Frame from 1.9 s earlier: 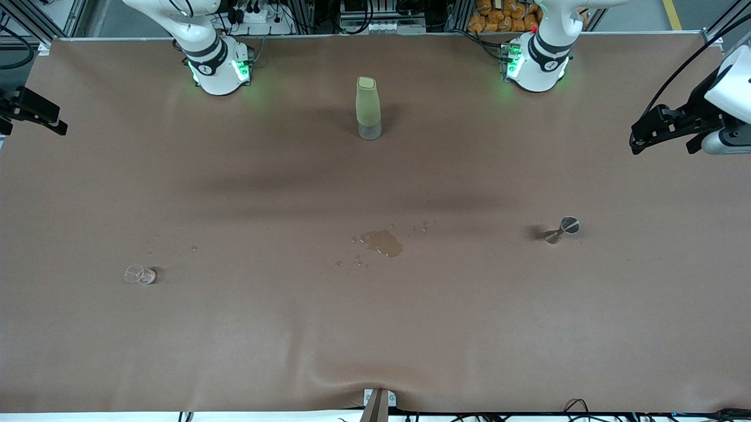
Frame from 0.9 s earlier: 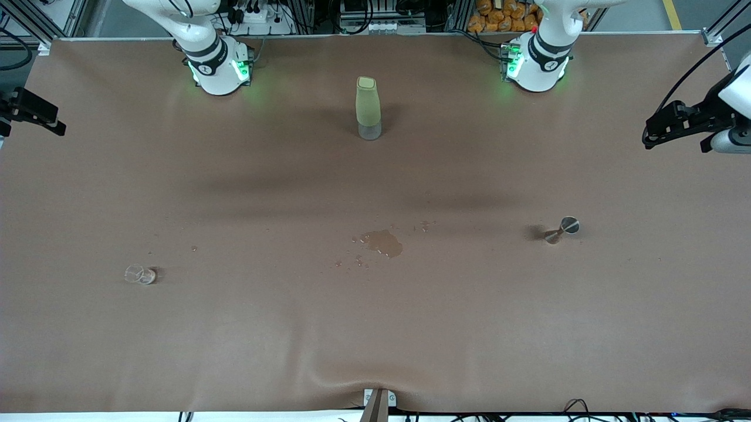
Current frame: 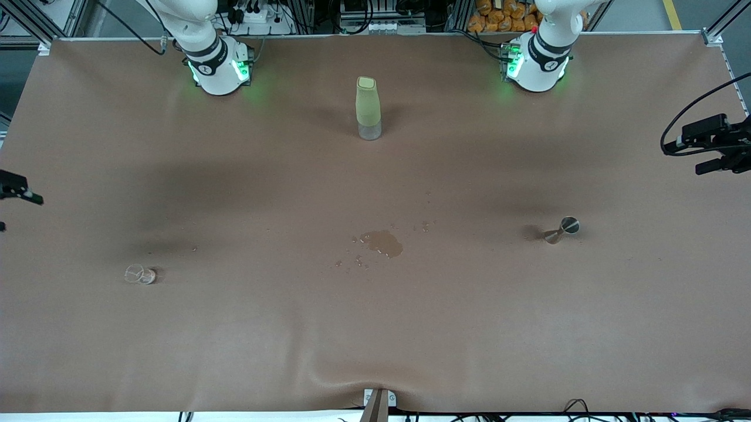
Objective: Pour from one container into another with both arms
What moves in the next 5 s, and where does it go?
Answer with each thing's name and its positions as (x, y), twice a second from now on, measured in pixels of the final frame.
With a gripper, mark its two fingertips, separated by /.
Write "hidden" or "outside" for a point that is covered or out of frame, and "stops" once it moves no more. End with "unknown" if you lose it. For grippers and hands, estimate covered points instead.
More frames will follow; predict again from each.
robot's left gripper: (664, 153)/(694, 171) (657, 164)/(669, 192) (634, 180)/(638, 213) (613, 200)/(615, 234) (601, 208)/(605, 242) (588, 214)/(594, 247) (582, 219)/(588, 249) (579, 222)/(584, 250) (571, 226)/(576, 253) (566, 228)/(571, 253) (562, 230)/(567, 253)
robot's right gripper: (3, 224)/(39, 200) (55, 263)/(77, 233) (70, 282)/(89, 249) (81, 286)/(100, 254) (115, 285)/(132, 255) (118, 282)/(135, 252) (122, 284)/(140, 255) (126, 287)/(144, 258) (129, 290)/(148, 262) (137, 294)/(155, 265) (141, 296)/(159, 267)

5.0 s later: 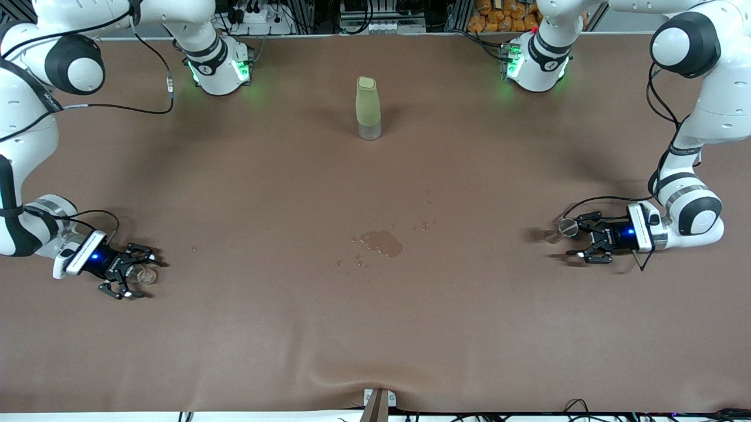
small clear glass: (142, 275) (143, 275) (147, 277) (143, 274) (142, 274) (130, 279) (125, 280) (122, 280) (118, 276) (129, 274) (155, 276)
steel double-cone jigger: (561, 232) (562, 230) (562, 230) (562, 230) (562, 230) (562, 230) (547, 231) (526, 232) (478, 233) (413, 235) (395, 241)
robot's left gripper: (562, 230)/(567, 253) (558, 223)/(560, 245) (556, 224)/(558, 243) (555, 225)/(557, 242) (554, 226)/(556, 241) (553, 230)/(554, 238) (552, 228)/(553, 235) (531, 229)/(531, 236) (475, 235)/(474, 242) (403, 232)/(402, 240) (396, 243)/(396, 250)
robot's right gripper: (141, 296)/(159, 267) (145, 295)/(161, 268) (157, 288)/(163, 278) (157, 286)/(160, 281) (157, 283)/(160, 278) (147, 289)/(149, 284) (143, 293)/(145, 287) (151, 292)/(154, 286) (148, 285)/(150, 279) (157, 281)/(159, 275) (188, 287)/(190, 280)

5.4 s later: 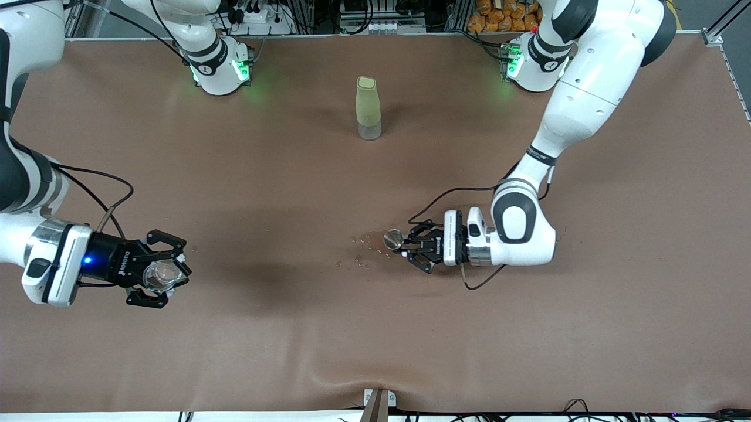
small clear glass: (164, 273) (175, 273) (202, 264) (253, 243) (291, 221) (312, 209) (331, 198) (341, 194) (342, 197) (343, 200) (349, 198)
steel double-cone jigger: (393, 244) (363, 237) (350, 235) (350, 237) (356, 242) (358, 245) (352, 242) (350, 242) (351, 241) (351, 238) (350, 232)
robot's left gripper: (391, 243)/(391, 250) (360, 234)/(360, 242) (341, 231)/(340, 239) (346, 236)/(345, 244) (351, 241)/(351, 249) (353, 244)/(353, 252) (347, 243)/(348, 251) (345, 242)/(345, 251) (346, 243)/(346, 251) (346, 239)/(346, 247) (342, 233)/(342, 241)
robot's right gripper: (199, 284)/(201, 277) (209, 283)/(211, 275) (229, 273)/(232, 266) (287, 249)/(289, 243) (319, 223)/(321, 217) (337, 209)/(339, 204) (353, 197)/(356, 192) (363, 191)/(366, 186) (362, 191)/(365, 186) (362, 197)/(365, 193) (369, 194)/(372, 190)

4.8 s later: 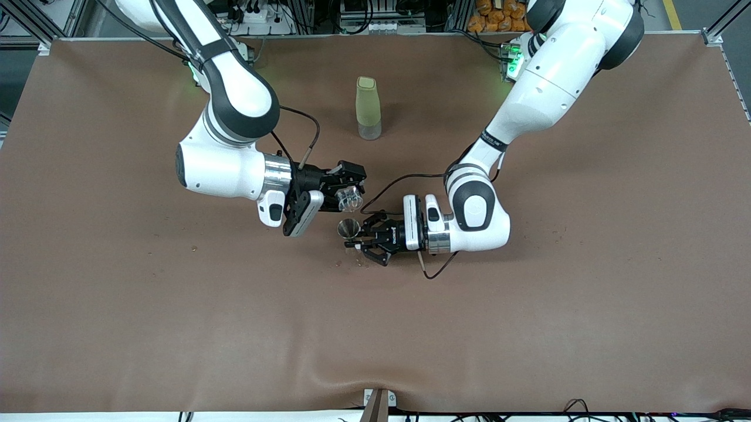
small clear glass: (349, 198) (350, 198) (350, 199) (352, 197) (352, 198) (353, 197) (355, 198) (358, 200) (359, 202) (359, 205) (348, 214)
steel double-cone jigger: (350, 234) (352, 231) (357, 230) (356, 229) (357, 229) (357, 229) (357, 230) (359, 232) (365, 235) (375, 239) (397, 245)
robot's left gripper: (343, 237)/(343, 244) (344, 229)/(344, 237) (349, 229)/(349, 237) (348, 228)/(348, 236) (348, 228)/(348, 236) (349, 229)/(348, 237) (349, 229)/(349, 237) (351, 231)/(351, 239) (357, 235)/(357, 243) (363, 237)/(363, 245) (384, 244)/(384, 252)
robot's right gripper: (368, 194)/(371, 191) (369, 194)/(372, 190) (369, 193)/(372, 190) (371, 191)/(375, 188) (371, 191)/(375, 188) (373, 190)/(376, 188) (377, 190)/(380, 189) (381, 192)/(384, 191) (384, 194)/(387, 194) (386, 196)/(388, 196) (376, 204)/(378, 203)

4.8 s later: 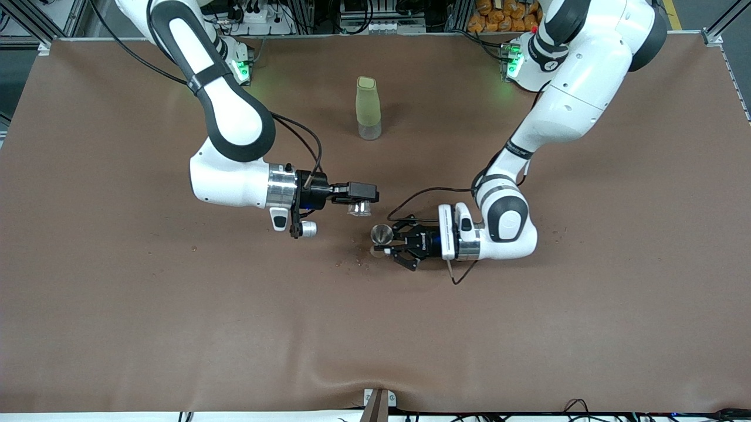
small clear glass: (359, 206) (331, 224) (262, 255) (198, 275) (160, 279) (152, 275) (156, 272) (165, 272) (171, 274) stops
steel double-cone jigger: (380, 240) (420, 250) (487, 247) (533, 239) (554, 230) (559, 223) stops
robot's left gripper: (372, 240)/(372, 248) (409, 251)/(409, 259) (478, 248)/(478, 256) (530, 239)/(531, 247) (550, 230)/(550, 237) (549, 221)/(549, 228) (553, 218)/(553, 224) (556, 212)/(557, 228) (587, 206)/(587, 237) (649, 202)/(648, 235) (641, 177)/(653, 211)
robot's right gripper: (385, 198)/(388, 197) (356, 217)/(359, 215) (289, 255)/(292, 252) (215, 281)/(219, 278) (179, 284)/(182, 279) (167, 279)/(170, 274) (174, 279)/(176, 274) (183, 280)/(185, 275) (193, 283)/(195, 278) (189, 289)/(195, 272) (171, 300)/(184, 269)

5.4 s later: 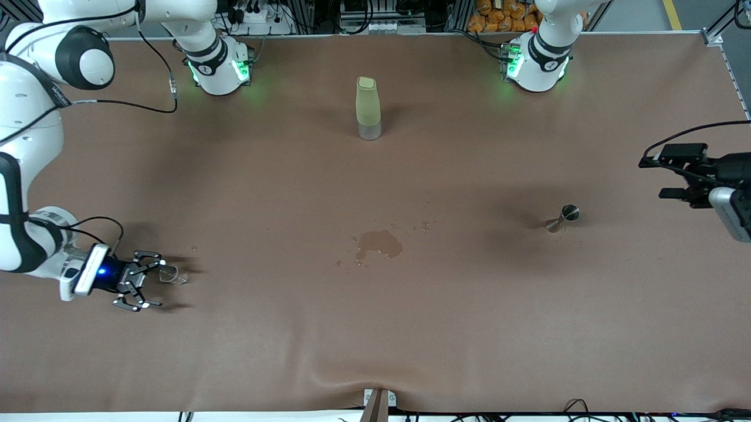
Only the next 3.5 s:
robot's left gripper: (641, 164)/(660, 192) (659, 136)/(685, 161) (663, 122)/(701, 141) (659, 119)/(701, 132) (641, 142)/(692, 153) (651, 160)/(703, 168) (618, 151)/(666, 151) (618, 140)/(666, 137)
robot's right gripper: (161, 304)/(173, 271) (122, 304)/(135, 266) (89, 279)/(110, 240) (47, 206)/(95, 181) (35, 132)/(86, 129) (13, 133)/(64, 134) stops

